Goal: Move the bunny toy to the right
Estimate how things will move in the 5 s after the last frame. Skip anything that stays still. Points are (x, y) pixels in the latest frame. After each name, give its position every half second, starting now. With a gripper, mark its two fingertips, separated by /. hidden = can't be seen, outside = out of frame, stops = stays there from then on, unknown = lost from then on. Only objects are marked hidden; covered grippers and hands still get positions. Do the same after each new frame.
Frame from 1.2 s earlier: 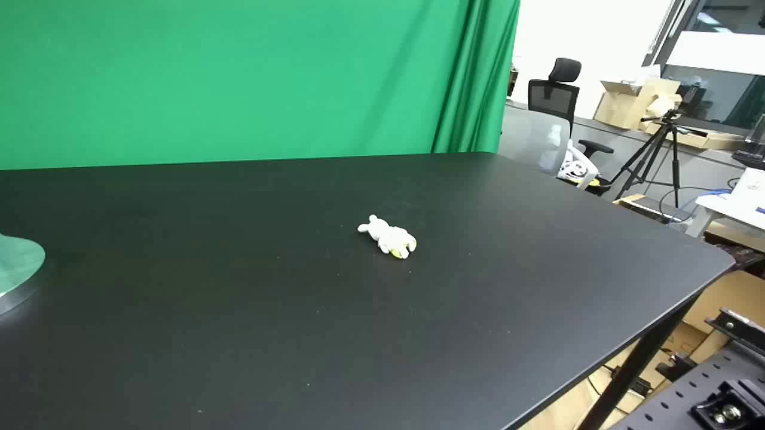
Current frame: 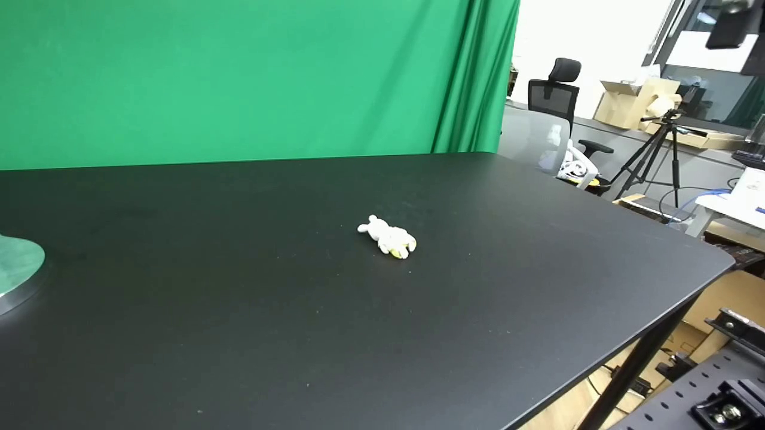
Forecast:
white bunny toy: (390, 238) (390, 238) (390, 238) (390, 238) (390, 238) (390, 238) (391, 235) (409, 223) (437, 205) (464, 199) (485, 213)
black robot gripper: (753, 73)/(764, 57) (612, 128)/(637, 111) (471, 183)/(509, 165) (431, 217)/(472, 198) (397, 241)/(439, 223) (384, 248)/(418, 233) (385, 247)/(405, 236) (403, 234)/(418, 225) (431, 216)/(446, 208) (457, 210)/(471, 203) (478, 224)/(493, 216)

